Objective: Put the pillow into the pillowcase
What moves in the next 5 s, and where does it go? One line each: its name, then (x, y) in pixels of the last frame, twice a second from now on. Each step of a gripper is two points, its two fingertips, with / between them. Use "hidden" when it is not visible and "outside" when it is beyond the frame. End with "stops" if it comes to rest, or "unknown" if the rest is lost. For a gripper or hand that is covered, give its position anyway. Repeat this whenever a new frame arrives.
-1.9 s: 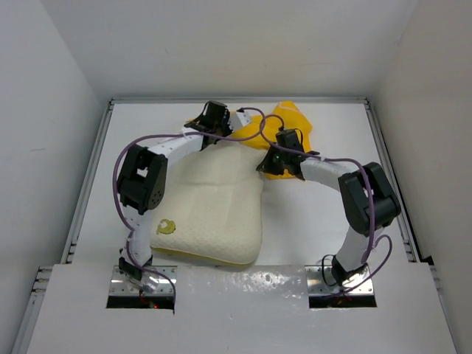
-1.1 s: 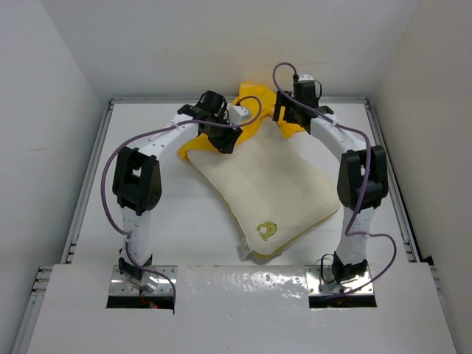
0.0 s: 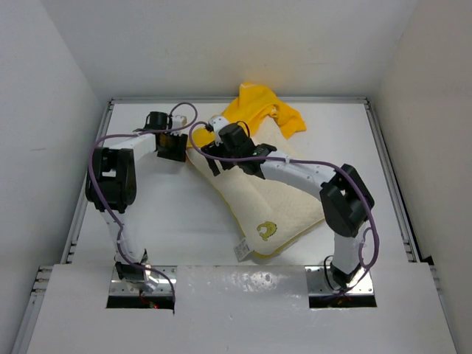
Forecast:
cream pillow: (264, 184) (263, 184) (258, 175) (258, 172) (258, 170) (258, 167) (259, 166) (263, 162) (266, 159) (262, 157) (258, 155)
yellow pillowcase: (249, 117) (249, 117) (248, 111) (241, 112) (234, 113) (228, 113) (227, 112) (225, 108) (224, 103) (213, 113) (201, 125)
robot's left gripper: (176, 158)/(186, 160) (185, 156)/(186, 156) (181, 144)/(182, 144) (192, 140)/(193, 141) (174, 136)/(192, 152) (179, 141)/(186, 146) (187, 133)/(188, 133) (215, 142)/(216, 143) (207, 128)/(208, 128) (223, 143)/(224, 144) (194, 154)/(204, 162)
robot's right gripper: (211, 165)/(228, 153) (212, 172)/(228, 161) (220, 146)/(220, 146) (221, 127)/(221, 127) (221, 152)/(221, 152) (220, 151)/(221, 152) (220, 150)/(220, 150) (227, 135)/(228, 135) (232, 120)/(232, 120) (225, 122)/(226, 123) (223, 125)/(240, 126)

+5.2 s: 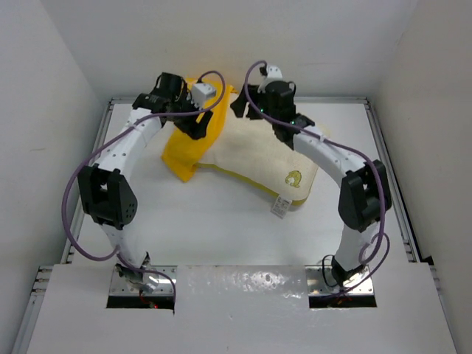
cream pillow: (257, 155) (257, 155) (237, 180) (236, 181) (236, 185) (236, 188) (238, 192) (245, 195) (244, 202) stops
yellow pillowcase: (197, 129) (198, 121) (198, 120) (200, 118) (203, 122) (207, 125) (213, 126) (215, 130) (218, 136) (218, 139) (223, 133)
robot's left gripper: (194, 125)/(207, 137) (215, 122)/(228, 130) (220, 115)/(234, 124) (218, 115)/(227, 121) (226, 122)/(227, 122) (246, 118)/(247, 119) (251, 123)/(251, 123) (251, 134)/(251, 135) (244, 121)/(253, 133) (252, 126)/(258, 133) (261, 129)/(262, 129)
robot's right gripper: (233, 105)/(249, 105) (270, 122)/(288, 122) (260, 165)/(275, 161) (249, 136)/(267, 135) (246, 140)/(246, 140) (247, 142)/(247, 142) (248, 139)/(248, 139) (259, 133)/(259, 133) (255, 151)/(255, 151) stops

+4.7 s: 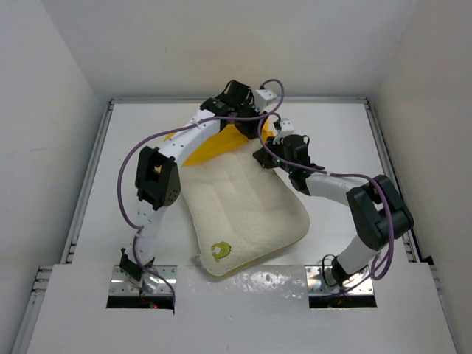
cream pillow: (241, 206) (242, 202) (251, 206) (259, 201) (260, 201) (260, 201) (260, 200) (255, 180) (249, 161) (247, 166) (247, 169)
yellow pillowcase: (217, 140) (226, 129) (229, 133) (239, 129) (235, 130) (243, 126) (247, 124) (234, 115) (216, 107) (206, 115) (200, 123)
robot's left gripper: (255, 129)/(261, 136) (270, 120)/(270, 121) (270, 139)/(270, 140) (255, 144)/(264, 159) (160, 124)/(169, 127) (172, 156)/(189, 161) (194, 160)/(195, 160) (197, 159)/(197, 159) (200, 150)/(200, 151) (198, 164)/(200, 166) (193, 119)/(202, 129)
robot's right gripper: (254, 154)/(255, 154) (255, 151)/(255, 151) (265, 144)/(265, 144) (279, 145)/(299, 150) (255, 113)/(274, 111) (205, 175)/(227, 166) (221, 173)/(222, 173) (218, 150)/(218, 150) (213, 125)/(213, 125) (204, 139)/(214, 139) (239, 122)/(247, 123)

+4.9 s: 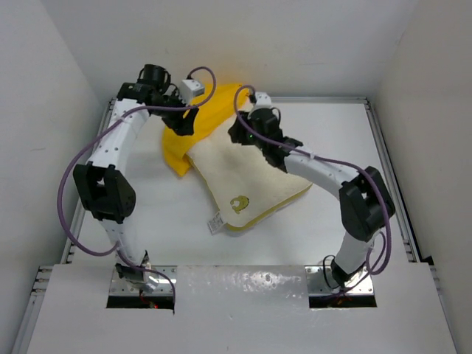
cream pillow: (247, 169) (247, 169) (246, 168) (233, 178) (233, 190) (236, 203) (238, 213) stops
yellow pillowcase: (201, 123) (197, 118) (198, 115) (206, 120) (206, 128) (205, 138) (203, 145) (196, 146) (191, 149) stops
robot's left gripper: (187, 124)/(196, 134) (218, 115)/(229, 125) (220, 107)/(226, 111) (239, 100)/(239, 100) (264, 132)/(264, 133) (251, 152)/(253, 154) (228, 152)/(240, 163) (227, 161)/(228, 161) (224, 157)/(224, 158) (223, 156)/(224, 156) (224, 149)/(228, 153)
robot's right gripper: (231, 130)/(240, 130) (256, 116)/(274, 120) (250, 130)/(256, 131) (248, 144)/(249, 144) (252, 146)/(253, 146) (250, 159)/(251, 159) (247, 166)/(248, 165) (269, 143)/(270, 144) (250, 134)/(262, 135) (234, 134)/(246, 134) (244, 145)/(244, 145)

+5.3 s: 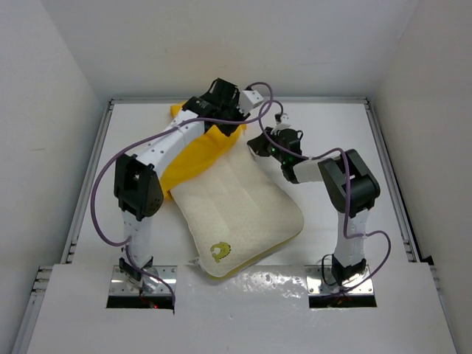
cream pillow: (235, 211) (236, 211) (226, 221) (212, 234) (209, 236) (209, 236) (208, 235) (205, 225) (200, 202) (208, 193) (211, 200)
yellow pillowcase: (196, 149) (194, 141) (189, 144) (183, 150) (181, 152) (181, 152) (181, 152) (191, 147) (215, 133) (221, 132) (223, 135)
robot's left gripper: (233, 127)/(236, 131) (244, 147)/(259, 166) (244, 177)/(247, 183) (224, 179)/(231, 199) (228, 181)/(237, 190) (229, 184)/(229, 185) (229, 184)/(230, 185) (223, 176)/(223, 177) (229, 156)/(230, 157) (233, 152)/(234, 153) (232, 136)/(246, 155)
robot's right gripper: (250, 142)/(250, 142) (271, 152)/(271, 152) (275, 164)/(277, 164) (240, 146)/(253, 143) (228, 149)/(238, 146) (241, 149)/(251, 144) (234, 150)/(242, 146) (240, 157)/(240, 157) (248, 170)/(248, 170) (253, 184)/(253, 184) (262, 178)/(276, 174)

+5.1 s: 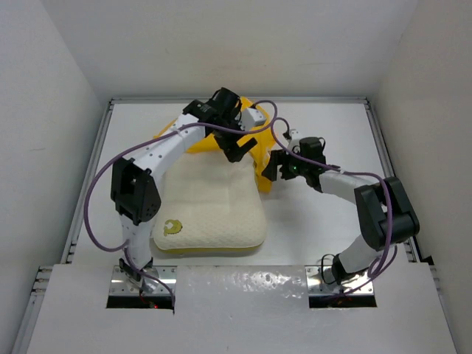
cream pillow: (211, 201) (211, 201) (211, 201) (208, 202) (210, 188) (216, 168) (219, 152) (218, 153) (217, 152) (218, 153) (223, 158)
yellow pillowcase: (223, 135) (218, 135) (221, 134) (223, 133) (207, 129) (186, 124) (167, 122) (161, 132) (157, 125) (167, 123) (192, 125)
robot's left gripper: (228, 140)/(241, 161) (136, 130)/(160, 135) (153, 147)/(169, 148) (168, 159)/(169, 159) (163, 154)/(164, 154) (165, 155)/(165, 155) (162, 181)/(167, 184) (165, 108)/(183, 118) (180, 125)/(188, 129) (191, 122)/(192, 122) (217, 138)/(217, 139)
robot's right gripper: (263, 173)/(279, 170) (225, 155)/(243, 147) (171, 171)/(192, 163) (185, 177)/(186, 176) (191, 154)/(191, 154) (195, 131)/(195, 131) (181, 149)/(189, 149) (230, 124)/(253, 129) (245, 163)/(266, 172) (246, 167)/(247, 167) (236, 157)/(237, 157)

